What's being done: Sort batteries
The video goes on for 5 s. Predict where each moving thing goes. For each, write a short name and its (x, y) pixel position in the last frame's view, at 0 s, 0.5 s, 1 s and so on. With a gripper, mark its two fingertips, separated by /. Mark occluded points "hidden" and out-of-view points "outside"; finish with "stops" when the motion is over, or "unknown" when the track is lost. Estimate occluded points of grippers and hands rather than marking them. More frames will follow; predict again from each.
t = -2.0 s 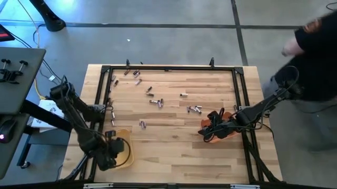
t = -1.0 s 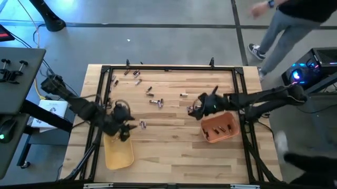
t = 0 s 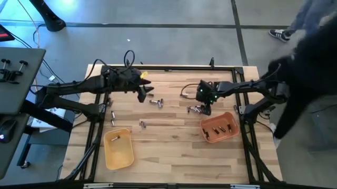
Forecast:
silver battery: (199, 107) hidden hidden (142, 124) (134, 129) (121, 137) (114, 143) (114, 143) hidden hidden hidden
robot's left gripper: (151, 83)/(154, 88) (141, 84)/(144, 89) (127, 96)/(130, 100) (123, 91)/(126, 97) (120, 82)/(122, 88) (119, 84)/(121, 90) (120, 87)/(122, 93) (126, 119)/(126, 119) (125, 149)/(125, 149) (126, 138)/(126, 138) (130, 142)/(130, 142)
robot's right gripper: (200, 109)/(201, 103) (199, 109)/(199, 106) (192, 102)/(192, 102) (160, 112)/(160, 112) (128, 130)/(128, 130) (126, 135)/(126, 132) (131, 132)/(131, 124) (156, 112)/(156, 112) (167, 95)/(167, 95) (181, 106)/(181, 106) (200, 109)/(200, 109)

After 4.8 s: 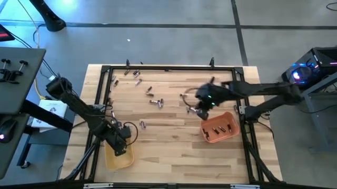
yellow plastic bin: (119, 150) (129, 150) (148, 141) stops
silver battery: hidden (198, 110) (198, 110) (198, 110) hidden hidden hidden (150, 137) (146, 145) (147, 142) (149, 138)
robot's left gripper: (126, 142)/(126, 142) (142, 143)/(142, 143) (158, 133)/(158, 133) (159, 130)/(159, 130) (150, 114)/(150, 114) (137, 104)/(137, 104) (134, 102)/(134, 102) (134, 104)/(134, 104) (134, 107)/(134, 107) (134, 105)/(134, 105) (137, 100)/(137, 100)
robot's right gripper: (196, 109)/(196, 109) (202, 108)/(202, 108) (204, 109)/(204, 109) (201, 109)/(204, 106) (197, 113)/(200, 108) (199, 111)/(199, 110) (161, 129)/(162, 129) (154, 137)/(155, 130) (191, 115)/(194, 110) (192, 110)/(195, 105) (196, 109)/(196, 109)

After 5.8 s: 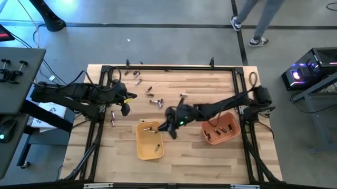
silver battery: (152, 131) hidden (148, 136) (148, 136) (148, 136) (148, 136) stops
robot's left gripper: (137, 95)/(137, 95) (136, 99)/(136, 99) (130, 95)/(130, 95) (132, 91)/(132, 91) (133, 90)/(133, 90) (130, 88)/(130, 88) (124, 83)/(124, 83) (125, 86)/(125, 86) (126, 87)/(126, 87) (135, 89)/(135, 89) (141, 93)/(141, 93)
robot's right gripper: (157, 130)/(157, 129) (151, 132)/(154, 126) (182, 113)/(187, 109) (186, 108)/(192, 105) (186, 110)/(191, 108) (173, 104)/(173, 104) (151, 130)/(151, 130) (158, 128)/(161, 123) (193, 120)/(197, 116) (190, 114)/(195, 111) (189, 117)/(193, 114)

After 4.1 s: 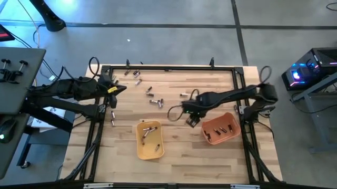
silver battery: (184, 95) (184, 95) (184, 95) (184, 95) (184, 95) hidden hidden hidden (165, 110) (161, 124) (156, 148)
robot's left gripper: (127, 87)/(127, 87) (137, 91)/(137, 91) (141, 93)/(141, 93) (132, 91)/(132, 91) (132, 91)/(132, 91) (132, 94)/(132, 94) (132, 96)/(132, 96) (132, 93)/(132, 93) (136, 89)/(136, 89) (136, 91)/(136, 91) (130, 100)/(130, 100)
robot's right gripper: (194, 118)/(198, 114) (191, 115)/(195, 111) (191, 116)/(194, 114) (177, 116)/(177, 116) (152, 130)/(153, 128) (174, 107)/(176, 100) (187, 97)/(187, 91) (185, 99)/(185, 93) (180, 106)/(180, 105) (156, 128)/(156, 127) (152, 114)/(156, 109)

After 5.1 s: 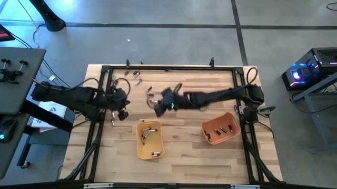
yellow plastic bin: (150, 141) (150, 141) (150, 141) (150, 141) (150, 141) (150, 141) (152, 140) (152, 140) (152, 140) (155, 140) (169, 142)
silver battery: (147, 129) (147, 129) (147, 129) (147, 129) (147, 129) (147, 129) (151, 129) (151, 129) (151, 129) (153, 129) (163, 131)
silver battery: (156, 155) (155, 150) (155, 148) (154, 146) (154, 144) (154, 143) (156, 143) (156, 143) (156, 143) (158, 144) (170, 145)
silver battery: (147, 135) (147, 135) (147, 135) (147, 135) (147, 135) (147, 135) (149, 134) (149, 134) (149, 134) (151, 135) (162, 136)
silver battery: (153, 130) (153, 130) (153, 130) (153, 130) (153, 130) (153, 130) (156, 130) (156, 130) (156, 130) (158, 130) (167, 134)
silver battery: (143, 141) (143, 141) (143, 141) (143, 141) (143, 141) (143, 141) (146, 141) (146, 141) (146, 141) (149, 141) (163, 143)
silver battery: (156, 153) (155, 146) (154, 141) (154, 138) (153, 135) (153, 133) (156, 132) (156, 132) (156, 132) (158, 133) (168, 136)
silver battery: hidden (159, 104) hidden hidden hidden (142, 118) (146, 115) (153, 101) (155, 97) stops
robot's left gripper: (130, 102)/(130, 102) (133, 110)/(133, 110) (135, 109)/(135, 109) (135, 109)/(135, 109) (135, 115)/(135, 115) (137, 122)/(137, 122) (146, 119)/(146, 119) (142, 114)/(142, 114) (136, 126)/(136, 126) (145, 138)/(145, 138) (149, 132)/(149, 132)
robot's right gripper: (154, 105)/(159, 102) (155, 101)/(160, 99) (158, 103)/(163, 101) (153, 110)/(157, 106) (154, 109)/(157, 105) (173, 87)/(174, 87) (179, 89)/(179, 89) (175, 109)/(175, 109) (167, 114)/(167, 114) (173, 123)/(173, 123) (176, 110)/(176, 110)

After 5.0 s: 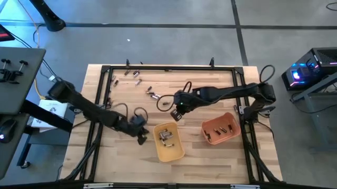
robot's left gripper: (149, 132)/(149, 132) (145, 122)/(147, 126) (142, 122)/(146, 125) (143, 118)/(143, 118) (158, 119)/(158, 119) (165, 137)/(165, 138) (130, 110)/(135, 115) (117, 118)/(122, 119) (121, 116)/(125, 117) (110, 118)/(110, 118) (110, 115)/(110, 115)
robot's right gripper: (176, 110)/(176, 110) (182, 110)/(182, 110) (183, 109)/(183, 109) (183, 110)/(183, 110) (182, 111)/(182, 111) (181, 109)/(181, 109) (179, 105)/(179, 105) (177, 99)/(177, 99) (177, 99)/(177, 99) (177, 97)/(177, 97) (176, 100)/(176, 100)

